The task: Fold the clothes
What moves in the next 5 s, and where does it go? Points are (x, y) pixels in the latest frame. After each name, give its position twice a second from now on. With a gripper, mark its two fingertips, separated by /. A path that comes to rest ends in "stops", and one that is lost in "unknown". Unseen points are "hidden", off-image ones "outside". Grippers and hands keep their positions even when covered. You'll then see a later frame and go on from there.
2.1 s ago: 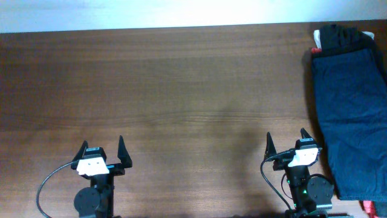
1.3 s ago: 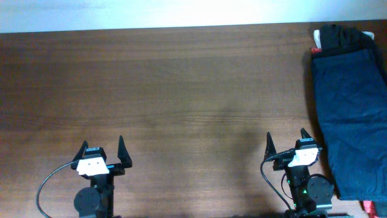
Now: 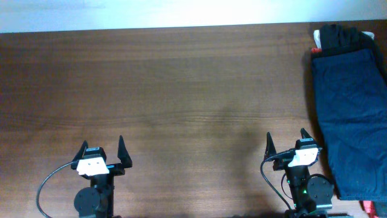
navy blue shorts: (354, 124) (354, 124) (354, 124) (354, 124) (355, 124) (357, 123) (340, 120) (263, 114) (199, 109) (190, 113) (190, 112)
right gripper: (268, 132)/(302, 128) (279, 94)/(312, 91) (290, 57)/(322, 53) (299, 63)/(323, 61) (307, 73)/(322, 72) (313, 73)/(320, 72) (293, 69)/(297, 68) (198, 75)/(202, 72) (165, 98)/(174, 96) (222, 93)/(250, 97) (245, 111)/(270, 113)

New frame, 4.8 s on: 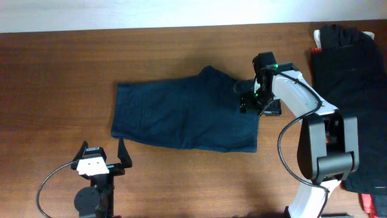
left gripper: (85, 140)/(121, 136) (85, 140)/(121, 136) (85, 140)/(121, 136) (85, 140)/(121, 136) (132, 136)/(154, 151) (126, 116)/(126, 141) (126, 114)/(126, 131) (127, 111)/(127, 120) (145, 107)/(146, 111) (179, 100)/(181, 103) (203, 96)/(206, 101)
right gripper: (243, 110)/(277, 113) (250, 111)/(255, 113) (250, 88)/(265, 94) (299, 76)/(312, 84) (307, 75)/(320, 83) stops

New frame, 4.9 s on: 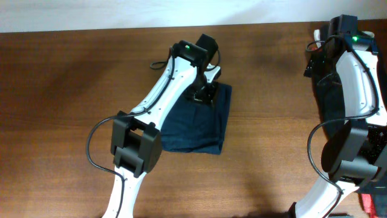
navy blue shorts: (192, 113) (191, 112) (191, 112) (96, 89) (69, 65) (70, 55) (64, 54) stops
left gripper: (208, 100)/(212, 102) (169, 74)/(167, 90) (157, 109)/(155, 117) (79, 109)/(77, 115) (66, 89)/(64, 94) (74, 74)/(73, 78) (69, 78)/(68, 91) (69, 93)/(78, 114) (89, 143)/(112, 143) (113, 147)/(141, 153) (114, 135)/(148, 144)

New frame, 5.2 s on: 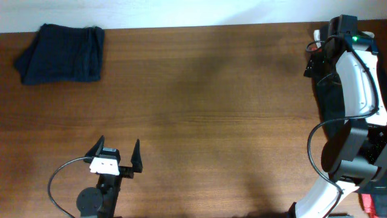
left gripper: (103, 136)/(138, 139) (92, 137)/(129, 137) stops
right gripper: (307, 75)/(320, 83) (307, 75)/(320, 83) (307, 75)/(320, 83) (323, 68)/(348, 70) (320, 78)/(352, 76) (298, 102)/(328, 100) (276, 125)/(305, 125) (273, 129)/(304, 131) stops

